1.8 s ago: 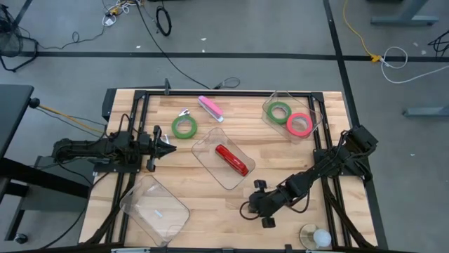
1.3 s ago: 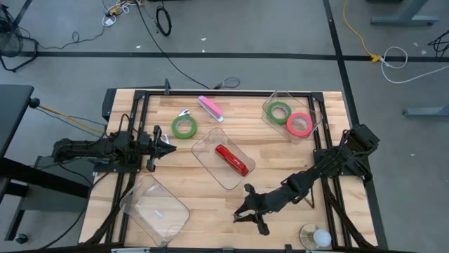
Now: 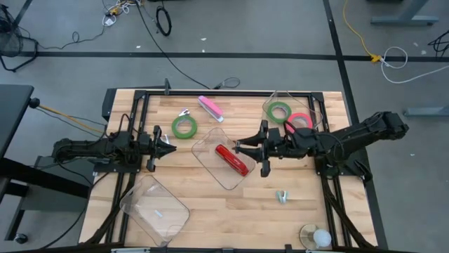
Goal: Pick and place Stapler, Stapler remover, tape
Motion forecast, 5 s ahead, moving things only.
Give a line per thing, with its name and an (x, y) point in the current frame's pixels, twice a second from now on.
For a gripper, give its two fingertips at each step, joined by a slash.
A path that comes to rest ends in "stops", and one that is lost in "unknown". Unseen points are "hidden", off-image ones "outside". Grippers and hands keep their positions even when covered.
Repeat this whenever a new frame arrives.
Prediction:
black staple remover: (238, 147) (237, 136) (236, 134) (236, 134) (236, 135) (236, 136) (236, 136) (236, 139) (236, 141) (234, 142) (232, 142)
robot's left gripper: (177, 148)/(176, 150) (176, 146)/(176, 148) (168, 138)/(168, 139) (174, 131)/(174, 133) (195, 129)/(195, 131) (217, 128)/(216, 140) (233, 133)/(232, 147) (237, 135)/(236, 149) stops
robot's right gripper: (237, 148)/(237, 142) (236, 137)/(237, 131) (236, 136)/(237, 130) (236, 136)/(237, 131) (236, 136)/(237, 131) (236, 137)/(237, 132) (236, 138)/(236, 133) (236, 141)/(236, 135) (236, 143)/(236, 137) (231, 144)/(231, 139) (230, 145)/(230, 139)

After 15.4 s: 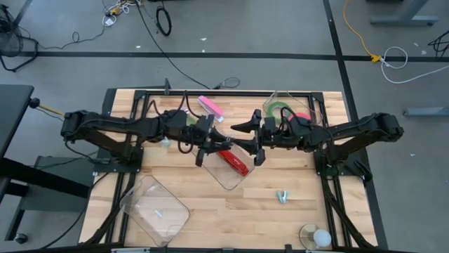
black staple remover: (229, 142) (212, 167) (188, 200) (167, 227) (164, 232) (168, 228) hidden hidden (170, 224) stops
robot's left gripper: (231, 144)/(230, 149) (213, 167)/(210, 171) (190, 205)/(186, 209) (163, 228)/(158, 232) (162, 231)/(157, 236) (162, 230)/(158, 234) (163, 228)/(156, 235) (155, 224)/(146, 235) (165, 198)/(156, 208) (180, 177)/(174, 187) (183, 139)/(181, 149)

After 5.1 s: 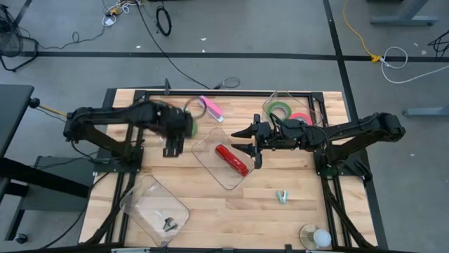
green tape roll: (184, 126) (184, 126) (184, 126) (184, 126) (184, 126) (184, 126) (184, 126) (184, 126) (188, 122) (191, 118) (210, 100)
robot's left gripper: (182, 132)/(181, 141) (186, 118)/(186, 127) (187, 127)/(187, 135) (185, 131)/(184, 140) (184, 131)/(183, 142) (183, 131)/(182, 142) (182, 133)/(181, 143) (183, 134)/(183, 140) (182, 136)/(181, 140) (188, 128)/(188, 132) (209, 110)/(209, 114)
robot's right gripper: (231, 145)/(231, 136) (231, 145)/(231, 136) (231, 146)/(231, 136) (231, 146)/(231, 137) (231, 145)/(232, 135) (231, 145)/(232, 136) (232, 145)/(232, 136) (232, 145)/(232, 136) (232, 145)/(232, 136) (231, 138)/(233, 129) (232, 128)/(236, 119)

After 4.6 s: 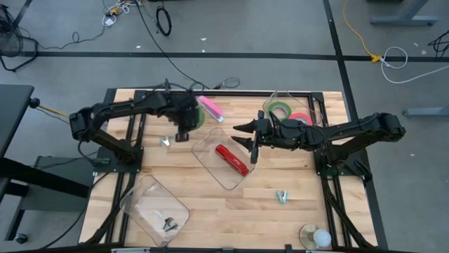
green tape roll: (192, 117) (213, 100) (223, 103) (228, 109) (230, 110) stops
robot's left gripper: (192, 125)/(192, 129) (212, 108)/(211, 113) (220, 111)/(218, 116) (224, 120)/(221, 125) (227, 119)/(225, 124) (227, 119)/(225, 124) (227, 119)/(225, 124) (227, 119)/(225, 124) (227, 118)/(225, 123) (228, 115)/(226, 122) (226, 108)/(223, 119)
robot's right gripper: (231, 137)/(233, 128) (232, 128)/(236, 118) (233, 121)/(241, 109) (234, 114)/(241, 102) (235, 107)/(243, 95) (234, 102)/(241, 90) (231, 101)/(236, 90) (231, 100)/(235, 92) (232, 99)/(234, 95) stops

